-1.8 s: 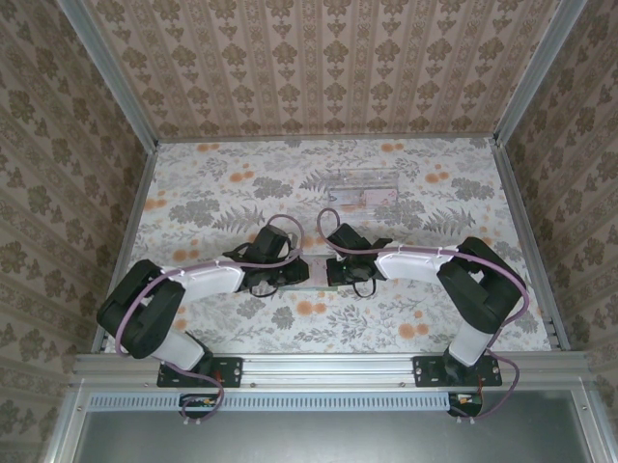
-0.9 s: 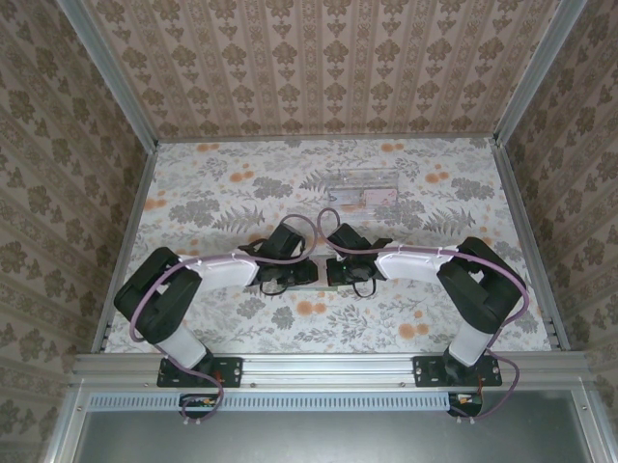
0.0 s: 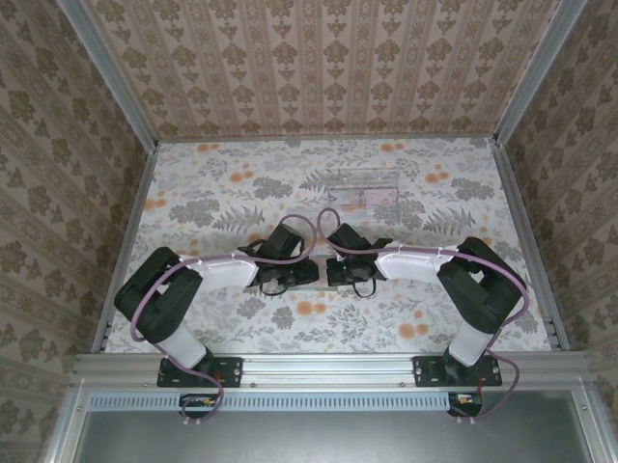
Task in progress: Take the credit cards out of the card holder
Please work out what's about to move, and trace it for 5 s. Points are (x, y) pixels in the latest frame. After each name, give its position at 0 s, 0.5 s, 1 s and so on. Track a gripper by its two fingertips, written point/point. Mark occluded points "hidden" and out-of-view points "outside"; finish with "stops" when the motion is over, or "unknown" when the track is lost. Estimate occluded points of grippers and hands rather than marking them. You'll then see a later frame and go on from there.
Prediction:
pink credit card: (323, 273) (323, 273) (321, 273) (320, 273) (320, 273) (320, 273) (320, 273) (319, 272) (318, 272) (315, 271) (306, 269)
robot's left gripper: (311, 278)/(316, 277) (295, 270)/(301, 268) (290, 276)/(296, 275) (292, 275)/(297, 274) (289, 272)/(295, 270) (303, 279)/(309, 277) (307, 278)/(312, 277) (309, 277)/(309, 277) (311, 276)/(311, 276) (306, 275)/(306, 275) (297, 275)/(297, 275)

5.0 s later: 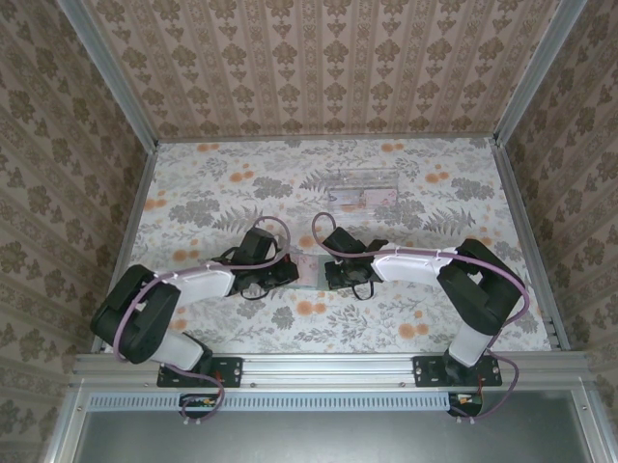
pink credit card: (306, 269) (295, 263) (291, 254) (293, 249) (297, 250) (324, 230) hidden hidden hidden hidden hidden
robot's left gripper: (297, 275)/(297, 275) (284, 269)/(284, 269) (282, 261)/(282, 261) (288, 255)/(288, 255) (285, 258)/(286, 257) (271, 262)/(291, 255) (266, 259)/(287, 257) (263, 262)/(284, 262) stops
robot's right gripper: (333, 279)/(336, 279) (332, 277)/(336, 276) (312, 246)/(320, 247) (300, 246)/(304, 249) (304, 247)/(305, 247) (330, 234)/(331, 234) (357, 213)/(357, 212) (370, 207)/(370, 206) (378, 199)/(378, 199) (377, 199)/(377, 198) (382, 198)/(382, 195)

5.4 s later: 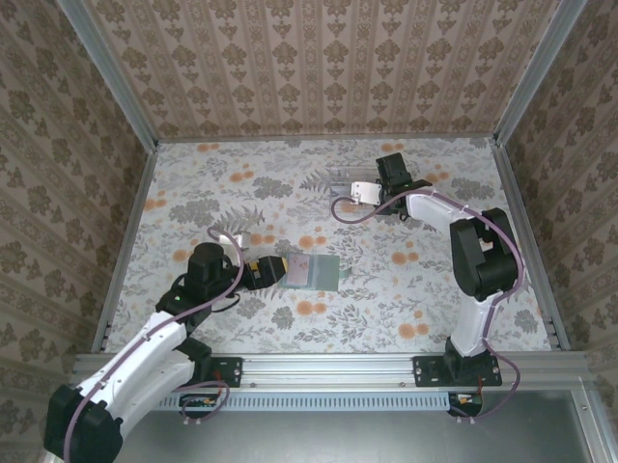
robot's left gripper: (263, 266)/(285, 263) (263, 266)/(285, 263) (263, 267)/(285, 264) (270, 274)/(288, 269) (288, 269)/(290, 269) stops
robot's right gripper: (381, 198)/(381, 192) (380, 188)/(381, 182) (379, 181)/(382, 174) (348, 225)/(356, 221) (326, 268)/(331, 269) (313, 274)/(318, 275) (308, 273)/(313, 274) (307, 274)/(311, 276) (309, 274)/(309, 275) (320, 275)/(321, 275) (305, 268)/(308, 269)

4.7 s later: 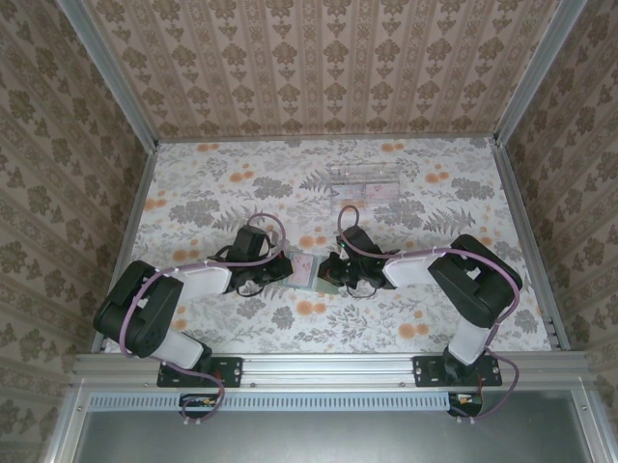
second pink credit card: (301, 270) (300, 270) (300, 270) (298, 269) (297, 270) (301, 271) (306, 271) (312, 272) (318, 273) stops
robot's left gripper: (291, 269)/(291, 269) (291, 269)/(291, 269) (291, 269)/(291, 269) (289, 268)/(289, 268) (278, 267)/(284, 264) (278, 272)/(283, 270) (287, 276)/(288, 276) (288, 274)/(288, 274) (285, 274)/(286, 274) (307, 267)/(307, 267) (308, 272)/(309, 272)
robot's right gripper: (318, 275)/(319, 276) (307, 272)/(311, 274) (307, 275)/(310, 277) (306, 274)/(307, 275) (307, 275)/(307, 275) (316, 276)/(316, 276) (316, 276)/(316, 276) (323, 277)/(324, 277) stops

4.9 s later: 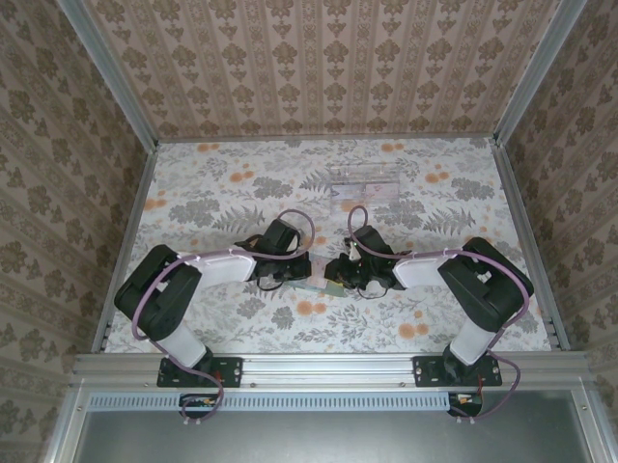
second pink credit card: (318, 273) (318, 273) (334, 276) (366, 241) hidden hidden hidden hidden hidden hidden hidden
robot's left gripper: (308, 272)/(308, 272) (308, 272)/(308, 272) (307, 271)/(307, 271) (300, 257)/(305, 257) (260, 256)/(287, 255) (249, 267)/(276, 266) (245, 269)/(273, 267) stops
robot's right gripper: (325, 276)/(329, 278) (324, 275)/(325, 275) (338, 278)/(339, 278) (369, 246)/(370, 246) (373, 203)/(374, 202) (376, 199)/(376, 198) (390, 193)/(390, 192) (389, 191)/(389, 191) (384, 195)/(384, 193) (382, 191)/(383, 181) (381, 181)/(383, 171)

